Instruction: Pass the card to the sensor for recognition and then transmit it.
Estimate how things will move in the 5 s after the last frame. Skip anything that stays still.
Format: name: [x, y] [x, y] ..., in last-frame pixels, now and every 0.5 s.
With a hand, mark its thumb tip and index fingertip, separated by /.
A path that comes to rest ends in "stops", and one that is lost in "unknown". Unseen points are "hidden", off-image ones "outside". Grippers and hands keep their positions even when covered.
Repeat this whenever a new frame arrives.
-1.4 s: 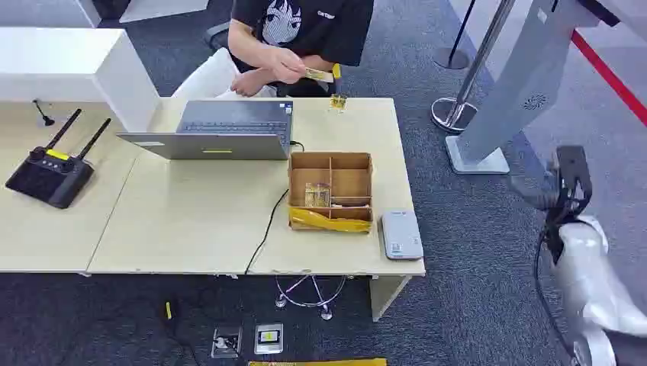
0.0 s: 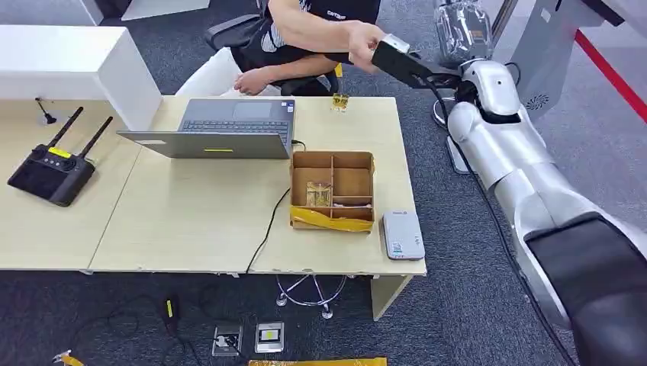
yellow printed card: hidden hidden hidden [424, 118] [423, 154] [419, 176] [409, 195] [398, 207] [395, 206] [410, 196] [417, 209]
robot hand: [412, 56]/[437, 20] [419, 79]/[437, 50] [425, 103]/[437, 79] [429, 128]/[437, 111] [426, 162]/[432, 148] [422, 182]/[427, 170] [414, 201]/[418, 189] [405, 212]/[406, 201] [402, 211]/[404, 200] [417, 201]/[420, 191] [422, 213]/[425, 204]
human hand on the right: [382, 38]/[384, 49] [384, 64]/[382, 76] [385, 89]/[381, 104] [377, 115]/[370, 132] [330, 144]/[323, 161] [318, 116]/[314, 128] [326, 72]/[320, 80] [318, 67]/[312, 76] stops

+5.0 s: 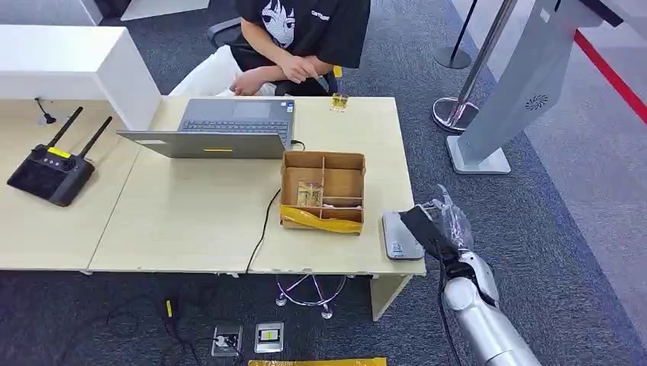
yellow printed card: [417, 209] [418, 162] [419, 116] [420, 69] [371, 64] [322, 59] [307, 73] [314, 97] [318, 112] stops
robot hand: [422, 213]/[425, 204] [425, 168]/[426, 156] [428, 122]/[428, 109] [431, 77]/[430, 61] [400, 82]/[407, 45] [369, 87]/[385, 30] [367, 104]/[386, 33] [383, 129]/[402, 48] [390, 159]/[406, 73] [371, 176]/[382, 104] [364, 184]/[373, 120]
human hand on the right: [314, 70]/[307, 79] [333, 65]/[334, 74] [351, 60]/[360, 69] [370, 55]/[386, 64] [344, 55]/[353, 64] [319, 55]/[320, 64] [313, 68]/[311, 79] [321, 91]/[318, 105] [326, 105]/[322, 120] stops
human hand on the left: [235, 78]/[231, 88] [239, 78]/[235, 88] [244, 77]/[239, 88] [249, 77]/[244, 88] [248, 76]/[243, 88] [247, 76]/[242, 88] [246, 76]/[241, 89] stops

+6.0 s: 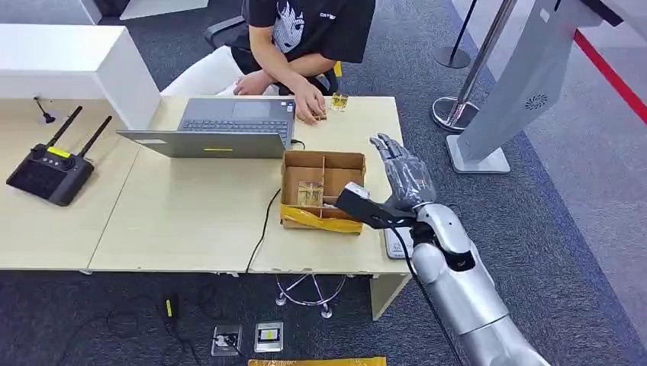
robot hand: [360, 200]/[370, 140] [355, 205]/[362, 144] [348, 210]/[356, 154] [344, 210]/[354, 155] [337, 211]/[343, 157] [338, 212]/[344, 159] [339, 213]/[345, 161] [341, 213]/[346, 163] [343, 210]/[346, 181] [345, 207]/[346, 195] [346, 207]/[347, 195]
human hand on the right: [323, 105]/[322, 117] [323, 105]/[323, 117] [323, 105]/[323, 117] [323, 105]/[323, 117] [315, 143]/[310, 161] [314, 145]/[309, 163] stops

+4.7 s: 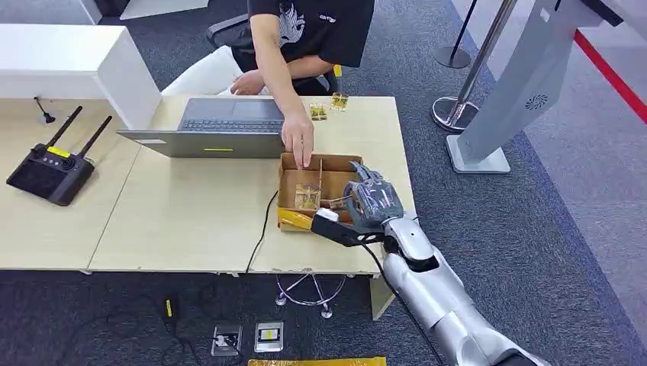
yellow printed card: [342, 200] [342, 201] [342, 203] [342, 206] [348, 178] [362, 109] [344, 64] [317, 24] [308, 50] [313, 96] [319, 113]
robot hand: [346, 207]/[346, 195] [346, 207]/[347, 195] [346, 209]/[347, 198] [346, 212]/[346, 201] [353, 183]/[353, 172] [371, 111]/[370, 102] [358, 69]/[360, 53] [337, 34]/[342, 9] [352, 59]/[374, 7] [429, 47]/[479, 12] [506, 218]/[544, 199]
human hand on the right: [312, 150]/[306, 167] [312, 150]/[306, 167] [313, 149]/[306, 167] [313, 149]/[306, 167] [313, 148]/[307, 166] [313, 145]/[307, 165] [313, 90]/[315, 111] [311, 22]/[323, 43] [304, 55]/[307, 52] [308, 93]/[303, 100] [328, 101]/[323, 113]

